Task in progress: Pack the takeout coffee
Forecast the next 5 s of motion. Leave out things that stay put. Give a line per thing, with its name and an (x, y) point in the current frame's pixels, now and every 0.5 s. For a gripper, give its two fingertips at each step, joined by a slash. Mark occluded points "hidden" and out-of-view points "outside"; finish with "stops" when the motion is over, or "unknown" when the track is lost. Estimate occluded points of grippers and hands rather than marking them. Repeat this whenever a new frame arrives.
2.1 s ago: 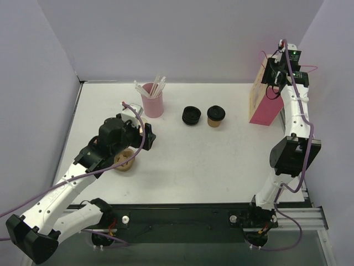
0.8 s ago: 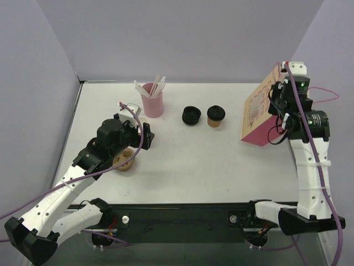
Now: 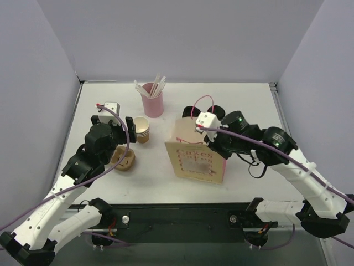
robot's left gripper: (113, 124)/(134, 125) (112, 124)/(133, 125) (112, 125)/(133, 126) (113, 127)/(134, 127) (115, 132)/(135, 130) (98, 140)/(115, 132) (105, 154)/(113, 144) (109, 150)/(121, 145) (102, 145)/(114, 147) (105, 150)/(117, 154) (107, 150)/(117, 154)
robot's right gripper: (212, 148)/(213, 146) (205, 152)/(206, 150) (202, 143)/(203, 140) (200, 152)/(204, 135) (204, 144)/(214, 131) (211, 131)/(225, 126) (226, 117)/(240, 113) (218, 116)/(233, 112) (221, 120)/(236, 115) (223, 118)/(239, 113) (223, 118)/(238, 112)

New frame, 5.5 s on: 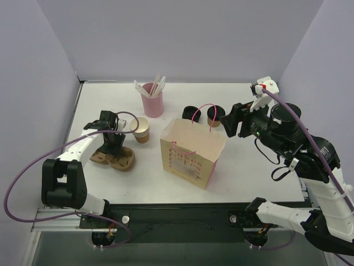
brown pulp cup carrier: (112, 155) (111, 147) (124, 129) (158, 96) (182, 116) (187, 125) (189, 131) (193, 136) (197, 140) (199, 136) (201, 137)
robot's left gripper: (106, 153)/(116, 156) (105, 146)/(115, 149) (101, 123)/(111, 125) (150, 91)/(160, 92) (179, 118)/(187, 118) (185, 125)/(193, 126) (185, 130)/(194, 132) (188, 134)/(196, 136) (193, 138)/(202, 140) (195, 134)/(204, 136) (198, 136)/(206, 138)
robot's right gripper: (222, 118)/(237, 112) (222, 118)/(237, 113) (221, 119)/(235, 114) (223, 120)/(237, 117) (231, 121)/(245, 119) (234, 122)/(248, 120) (235, 126)/(249, 125) (239, 130)/(253, 129) (244, 133)/(258, 132) stops

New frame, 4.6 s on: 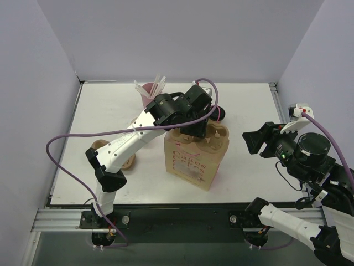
paper bag with pink handles: (195, 154) (195, 154) (195, 154) (195, 154) (195, 154) (195, 154) (194, 155) (194, 155) (192, 154) (190, 152) (187, 151)
robot's left gripper: (195, 134)/(204, 136) (198, 136)/(207, 139) (200, 134)/(209, 136) (198, 133)/(207, 135) (197, 135)/(205, 137) (196, 138)/(205, 140) (195, 137)/(204, 139) (195, 140)/(204, 142) (192, 136)/(201, 138) (189, 136)/(198, 138) (184, 134)/(193, 135)
robot's right gripper: (244, 133)/(259, 132) (244, 133)/(258, 132) (243, 132)/(257, 131) (243, 132)/(257, 131) (243, 132)/(257, 131) (243, 132)/(257, 131) (243, 132)/(258, 131) (243, 132)/(258, 131) (243, 133)/(257, 132) (232, 131)/(244, 134) (228, 137)/(236, 140)

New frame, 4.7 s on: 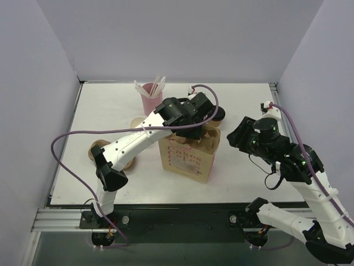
paper bag with pink handles: (189, 151) (186, 150) (185, 150) (182, 149) (181, 149) (181, 148) (181, 148) (179, 144) (187, 151) (191, 156) (192, 153)
brown pulp cup carrier: (194, 137) (192, 137) (188, 142) (183, 150) (182, 155) (182, 155) (182, 155) (180, 152) (184, 153) (188, 153) (188, 153)
robot's left gripper: (186, 135)/(195, 137) (183, 135)/(192, 137) (179, 142)/(187, 144) (173, 147)/(187, 150) (176, 136)/(192, 139) (145, 116)/(161, 117) (142, 123)/(156, 125) (140, 115)/(154, 117) (129, 117)/(149, 119) (140, 143)/(156, 147) (151, 153)/(165, 156)
robot's right gripper: (229, 136)/(238, 139) (228, 136)/(236, 139) (229, 135)/(238, 138) (231, 135)/(241, 138) (230, 134)/(240, 137) (214, 131)/(223, 135) (207, 134)/(214, 136) (207, 129)/(209, 129) (216, 141)/(218, 140) (219, 142)/(221, 142) (219, 142)/(221, 142)

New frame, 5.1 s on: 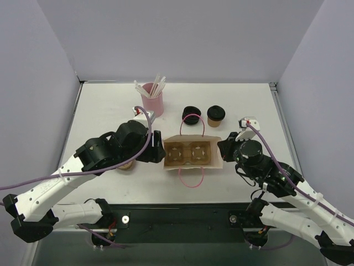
paper bag with pink handles: (192, 152) (191, 152) (190, 152) (188, 157) (188, 154) (186, 157) (185, 158) (185, 156) (185, 157) (186, 156) (187, 151)
brown coffee cup with black lid: (216, 116) (216, 116) (216, 116) (216, 116) (216, 116) (216, 116) (216, 116) (216, 116) (216, 116) (219, 111) (222, 102)
robot's left gripper: (152, 151)/(165, 153) (159, 155)/(162, 156) (161, 152)/(161, 152) (157, 158)/(157, 158) (159, 162)/(159, 162) (154, 159)/(154, 159) (155, 158)/(155, 158) (156, 157)/(156, 157) (155, 157)/(155, 157) (157, 153)/(157, 153) (158, 152)/(158, 152)
robot's right gripper: (219, 143)/(221, 142) (218, 143)/(220, 143) (218, 127)/(234, 126) (220, 109)/(237, 111) (210, 110)/(226, 109) (208, 109)/(224, 107) (209, 111)/(225, 109) (209, 113)/(225, 111) (210, 113)/(224, 111) (212, 113)/(226, 111) (226, 94)/(244, 88)

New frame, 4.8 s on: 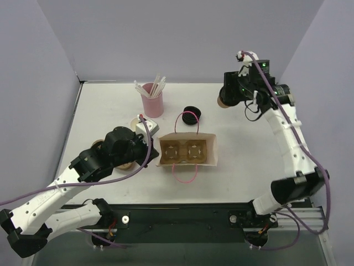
paper bag with pink handles: (187, 150) (186, 153) (185, 153) (187, 148) (187, 151) (177, 147) (175, 147) (175, 146) (179, 145) (181, 146) (182, 146)
brown pulp cup carrier: (184, 151) (185, 149) (186, 149) (185, 148) (186, 147) (179, 147) (178, 147) (178, 147) (180, 146) stops
brown coffee cup with black lid: (227, 98) (211, 110) (198, 121) (187, 129) (188, 147) hidden hidden hidden hidden hidden hidden
robot's left gripper: (158, 153)/(158, 153) (157, 148)/(157, 148) (158, 146)/(158, 146) (160, 146)/(160, 146) (160, 144)/(160, 144) (148, 144)/(155, 148) (139, 150)/(150, 153) (141, 146)/(149, 148) (152, 148)/(152, 148) (155, 153)/(155, 153) (156, 153)/(156, 153)
robot's right gripper: (223, 95)/(240, 93) (214, 116)/(229, 103) (201, 129)/(213, 109) (191, 141)/(200, 120) (190, 157)/(196, 138) (184, 162)/(189, 144) (179, 161)/(185, 143) (179, 160)/(185, 142) (181, 157)/(186, 139) (187, 157)/(189, 139) (192, 155)/(193, 138)

